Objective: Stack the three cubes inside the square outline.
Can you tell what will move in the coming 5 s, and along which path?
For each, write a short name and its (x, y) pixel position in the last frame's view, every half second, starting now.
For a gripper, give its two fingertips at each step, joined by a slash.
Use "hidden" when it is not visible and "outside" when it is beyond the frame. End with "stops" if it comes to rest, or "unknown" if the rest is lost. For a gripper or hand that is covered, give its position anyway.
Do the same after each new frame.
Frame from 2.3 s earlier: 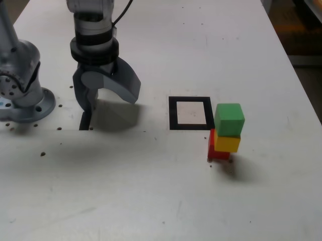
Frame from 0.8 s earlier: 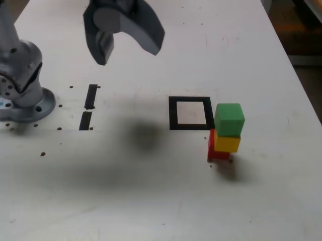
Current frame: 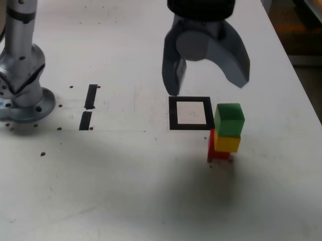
green cube: (229, 120) (229, 120) (229, 120) (227, 120) (222, 116) (183, 73) (149, 52) (155, 52) (161, 65) (163, 71) (164, 75)
gripper: (238, 104)/(180, 90) (249, 128)/(193, 113) (253, 135)/(201, 119) (242, 138)/(201, 125) (221, 130)/(206, 126) (193, 88)/(180, 85) (141, 66)/(130, 63) (158, 66)/(149, 62) (175, 83)/(155, 74) (187, 87)/(153, 72) (189, 72)/(148, 61)

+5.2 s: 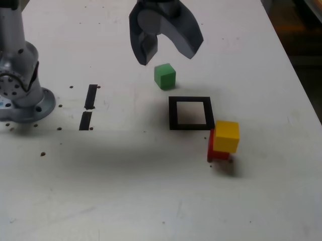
yellow cube: (226, 137) (226, 137) (226, 137) (226, 137) (226, 137) (225, 137) (220, 124) (211, 91) (202, 59) (207, 61) (216, 72)
gripper: (195, 75)/(151, 63) (211, 90)/(162, 78) (238, 119)/(185, 101) (247, 135)/(196, 116) (249, 152)/(202, 131) (232, 158)/(200, 142) (215, 147)/(208, 143) (210, 120)/(205, 118) (198, 72)/(193, 70) (207, 69)/(203, 68) (213, 85)/(208, 82)

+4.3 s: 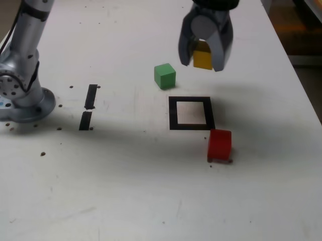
yellow cube: (203, 55) (213, 69) (216, 75) (222, 85) (224, 87) (224, 87) hidden hidden hidden hidden hidden
red cube: (219, 145) (219, 145) (219, 145) (219, 145) (219, 145) (219, 145) (219, 145) (219, 145) (220, 145) (215, 132) (204, 107)
gripper: (199, 67)/(195, 66) (209, 80)/(205, 77) (219, 89)/(208, 85) (246, 99)/(207, 84) (240, 82)/(197, 70) (245, 107)/(193, 95) (238, 138)/(187, 123) (244, 150)/(198, 135) (237, 156)/(205, 146) (224, 154)/(212, 151) (207, 108)/(195, 105)

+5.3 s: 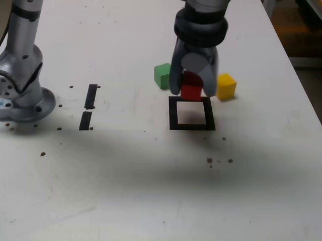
yellow cube: (224, 87) (224, 87) (224, 87) (224, 87) (224, 87) (224, 87) (224, 87) (224, 87) (225, 88) (228, 85) (222, 74)
red cube: (192, 86) (191, 98) (191, 105) (191, 111) stops
gripper: (195, 94)/(182, 91) (199, 108)/(180, 104) (205, 118)/(178, 112) (210, 119)/(176, 113) (216, 91)/(178, 86) (245, 78)/(205, 78) (249, 79)/(212, 80) (245, 84)/(212, 83) (231, 92)/(211, 91) (224, 93)/(219, 92) (222, 72)/(217, 71)

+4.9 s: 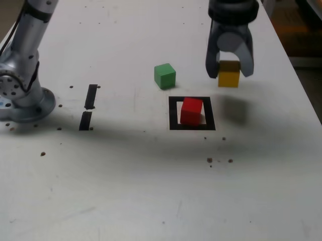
yellow cube: (229, 74) (197, 76) (195, 83) (193, 89) (192, 96) (194, 99) stops
gripper: (225, 75)/(219, 75) (196, 78)/(190, 77) (195, 98)/(187, 96) (200, 98)/(189, 96) (211, 101)/(188, 96) (221, 105)/(186, 97) (227, 84)/(187, 79) (213, 53)/(173, 55) (195, 59)/(156, 59) (185, 71)/(149, 70) (179, 82)/(151, 79)

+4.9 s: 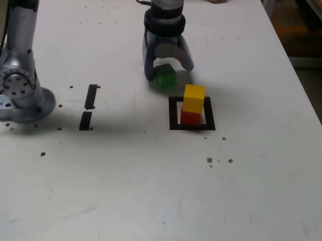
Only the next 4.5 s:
green cube: (165, 77) (169, 77) (169, 45) (176, 57) (183, 69) (190, 81) (190, 88) stops
gripper: (184, 80)/(152, 77) (160, 79)/(157, 78) (163, 48)/(160, 48) (182, 47)/(179, 47) (182, 69)/(178, 68) (195, 85)/(183, 82) (218, 94)/(182, 84) (223, 83)/(180, 74) (190, 54)/(144, 45) (163, 47)/(118, 39)

